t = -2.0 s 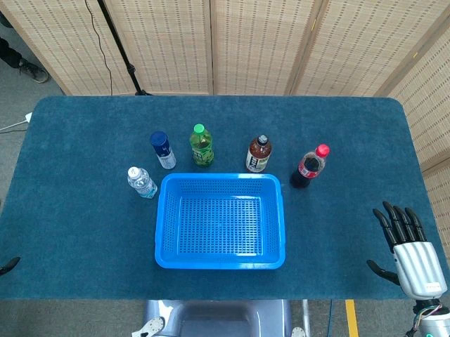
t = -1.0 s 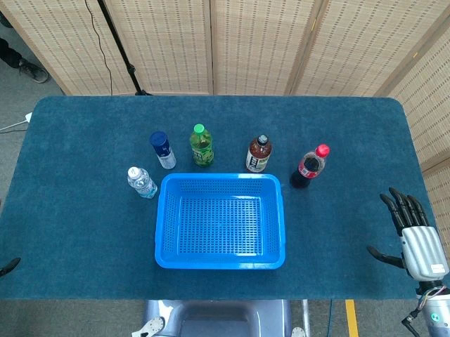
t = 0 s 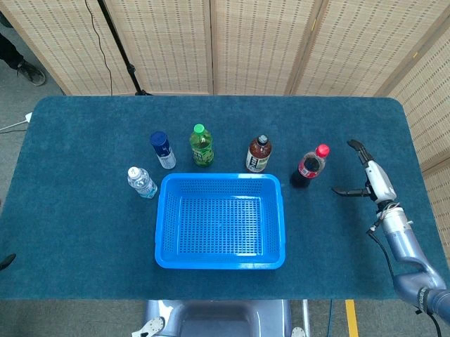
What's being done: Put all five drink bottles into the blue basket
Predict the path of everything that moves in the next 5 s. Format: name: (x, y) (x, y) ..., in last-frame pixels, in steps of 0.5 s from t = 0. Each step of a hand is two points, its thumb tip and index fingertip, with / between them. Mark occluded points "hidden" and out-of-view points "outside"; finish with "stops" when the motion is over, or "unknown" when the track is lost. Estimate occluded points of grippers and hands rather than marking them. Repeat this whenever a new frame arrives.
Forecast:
cola bottle with red cap: (309, 167) (308, 167) (309, 168) (313, 168) (294, 180) (250, 209) (240, 234) (254, 247) (263, 249) (264, 246) (264, 245)
right robot hand: (332, 188)/(347, 142) (307, 182)/(321, 137) (296, 174)/(306, 143) (299, 169)/(305, 155) (280, 185)/(284, 167) (236, 222)/(236, 200) (228, 251)/(222, 230) (244, 264)/(229, 234) (254, 270)/(232, 224) (267, 244)/(255, 186) (282, 195)/(283, 134)

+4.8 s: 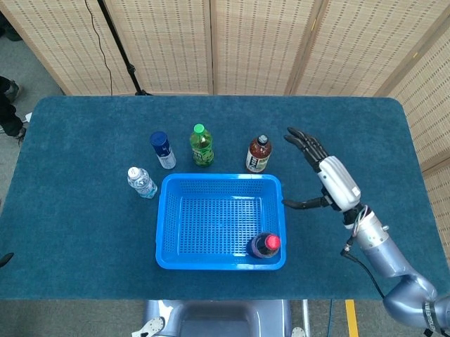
brown tea bottle: (258, 154) (258, 154) (258, 154) (258, 154) (257, 156) (261, 149) (255, 174) (256, 195) (257, 212) (256, 221) (255, 222)
left robot hand: (13, 253)/(0, 210) (17, 251)/(0, 207) (20, 248)/(0, 205) (18, 244)/(0, 201) (19, 243)/(0, 200) (19, 244)/(0, 200) (22, 246)/(0, 201) (23, 247)/(0, 202) (24, 248)/(0, 202) (25, 248)/(0, 201) (39, 231)/(14, 181)
right robot hand: (283, 201)/(284, 137) (280, 185)/(282, 129) (274, 173)/(274, 124) (254, 166)/(256, 120) (246, 161)/(249, 138) (249, 153)/(252, 133) (247, 185)/(245, 161) (247, 207)/(244, 184) (251, 222)/(243, 194) (263, 223)/(245, 178) (299, 213)/(287, 160)

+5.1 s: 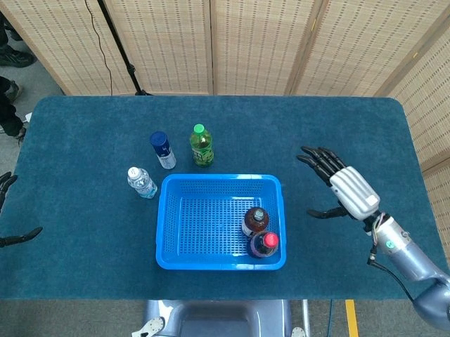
clear water bottle: (143, 183) (143, 183) (143, 183) (143, 180) (144, 175) (133, 173) (173, 209) (201, 231) (206, 240) (203, 243) (203, 243)
left robot hand: (42, 227)/(18, 176) (100, 204)/(88, 152) (129, 197)/(122, 153) (142, 187)/(139, 155) (141, 183)/(143, 158) (129, 183)/(134, 158) (166, 219)/(180, 195) (193, 242)/(210, 218) (199, 254)/(217, 221) (193, 260)/(210, 214) (138, 212)/(123, 154)
right robot hand: (307, 211)/(297, 157) (342, 246)/(344, 193) (344, 247)/(348, 193) (342, 249)/(347, 194) stops

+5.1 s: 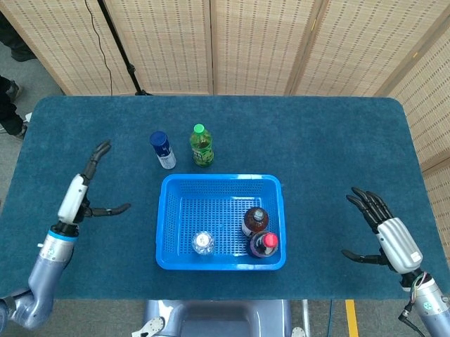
blue and white bottle: (163, 150) (163, 150) (163, 150) (163, 150) (165, 150) (160, 147) (170, 162) (193, 198) (207, 211) (208, 208) (207, 206)
left robot hand: (131, 205)/(111, 146) (121, 173)/(99, 126) (145, 165)/(130, 122) (167, 166)/(158, 124) (172, 157)/(173, 140) (169, 153)/(174, 142) (179, 169)/(188, 157) (201, 206)/(211, 194) (213, 221)/(227, 202) (206, 222)/(217, 181) (180, 192)/(177, 141)
right robot hand: (342, 251)/(346, 196) (342, 250)/(345, 195) (343, 247)/(347, 193) (345, 245)/(350, 190) stops

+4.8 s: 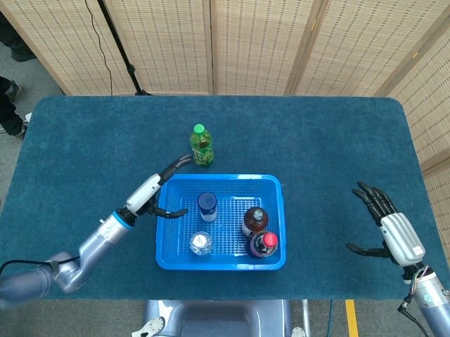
green tea bottle: (202, 146) (202, 146) (202, 146) (200, 143) (199, 139) (196, 133) (172, 149) (175, 170) (181, 189) (186, 197) (186, 199)
left robot hand: (188, 211)/(192, 159) (171, 171)/(161, 121) (190, 162)/(179, 117) (201, 152)/(194, 118) (200, 141)/(200, 118) (195, 135)/(198, 110) (170, 155)/(181, 130) (172, 177)/(185, 152) (180, 196)/(193, 172) (183, 203)/(196, 179) (176, 197)/(183, 162)
right robot hand: (345, 244)/(352, 190) (346, 243)/(352, 189) (348, 242)/(355, 187) (351, 240)/(360, 185) (353, 239)/(363, 184) (351, 241)/(360, 186) (348, 243)/(356, 188) (348, 245)/(355, 189) stops

